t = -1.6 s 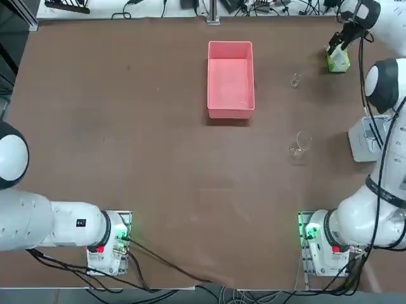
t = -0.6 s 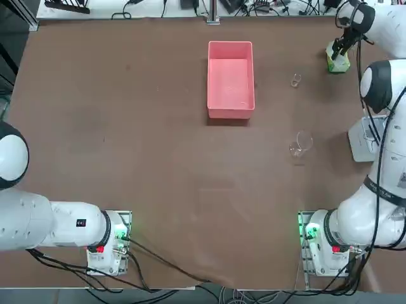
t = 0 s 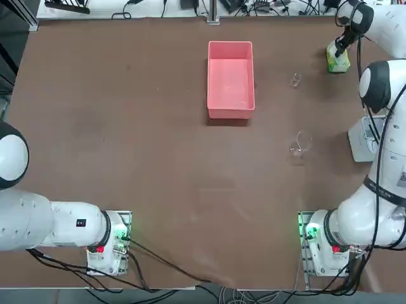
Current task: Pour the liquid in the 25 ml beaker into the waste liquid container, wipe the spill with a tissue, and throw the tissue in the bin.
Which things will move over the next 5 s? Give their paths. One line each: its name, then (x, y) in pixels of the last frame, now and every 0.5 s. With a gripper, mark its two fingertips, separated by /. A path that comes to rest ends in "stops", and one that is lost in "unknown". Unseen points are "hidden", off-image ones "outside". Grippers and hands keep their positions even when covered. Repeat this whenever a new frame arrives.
white tissue: (338, 52) (338, 49) (340, 45) (339, 39) (322, 35) (295, 37) (274, 46) (258, 57) (258, 61) (257, 66) (257, 70)
right gripper: (336, 57)/(339, 55) (339, 54)/(341, 53) (343, 48)/(344, 47) (341, 38)/(343, 37) (322, 31)/(324, 30) (294, 34)/(296, 34) (274, 43)/(276, 43) (259, 52)/(261, 53) (258, 57)/(260, 58) (258, 62)/(260, 63) (259, 66)/(261, 67)

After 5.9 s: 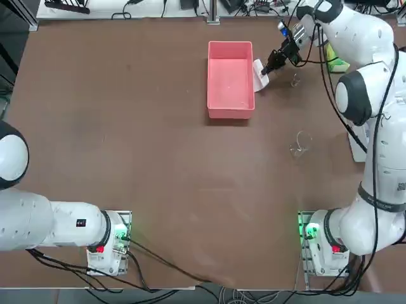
white tissue: (259, 76) (258, 80) (257, 84) (257, 85) (256, 87) (256, 88) (255, 89) (255, 89) (255, 88) (257, 82) (262, 73)
right gripper: (262, 73)/(264, 74) (259, 79)/(261, 79) (257, 84)/(259, 84) (256, 85)/(258, 86) (255, 86)/(257, 87) (254, 87)/(256, 89) (254, 88)/(255, 89) (253, 88)/(255, 89) (253, 87)/(255, 87) (257, 81)/(259, 81) (266, 71)/(268, 72)

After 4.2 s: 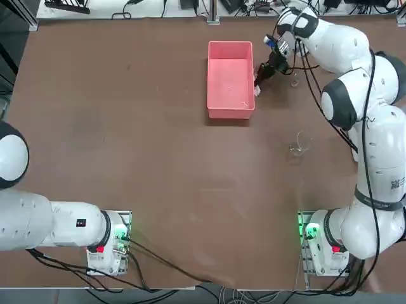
white tissue: (255, 86) (259, 77) (265, 70) (286, 56) (320, 48) (343, 51) (360, 58) (377, 64) (375, 71) (373, 79) (372, 86)
right gripper: (253, 85)/(255, 86) (262, 76)/(264, 77) (271, 67)/(273, 68) (288, 52)/(290, 53) (321, 42)/(324, 43) (345, 45)/(347, 46) (363, 52)/(365, 53) (382, 58)/(384, 60) (379, 66)/(381, 68) (377, 74)/(379, 76) (374, 82)/(376, 84)

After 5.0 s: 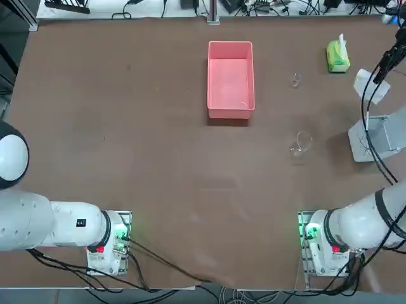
white tissue: (372, 86) (371, 101) (371, 117) (374, 126) (377, 130) (379, 136) (376, 142) stops
right gripper: (374, 82)/(376, 84) (373, 99)/(375, 101) (373, 117)/(375, 118) (375, 128)/(377, 129) (379, 132)/(381, 134) (381, 135)/(385, 136) (381, 131)/(389, 132) (383, 114)/(389, 116) (384, 93)/(388, 97) (381, 63)/(384, 66) (377, 32)/(381, 34)

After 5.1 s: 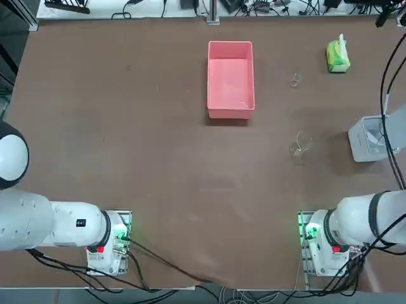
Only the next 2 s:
right gripper: (376, 25)/(380, 27) (365, 18)/(369, 20) (355, 12)/(359, 13) (350, 11)/(353, 13) (347, 13)/(350, 15)

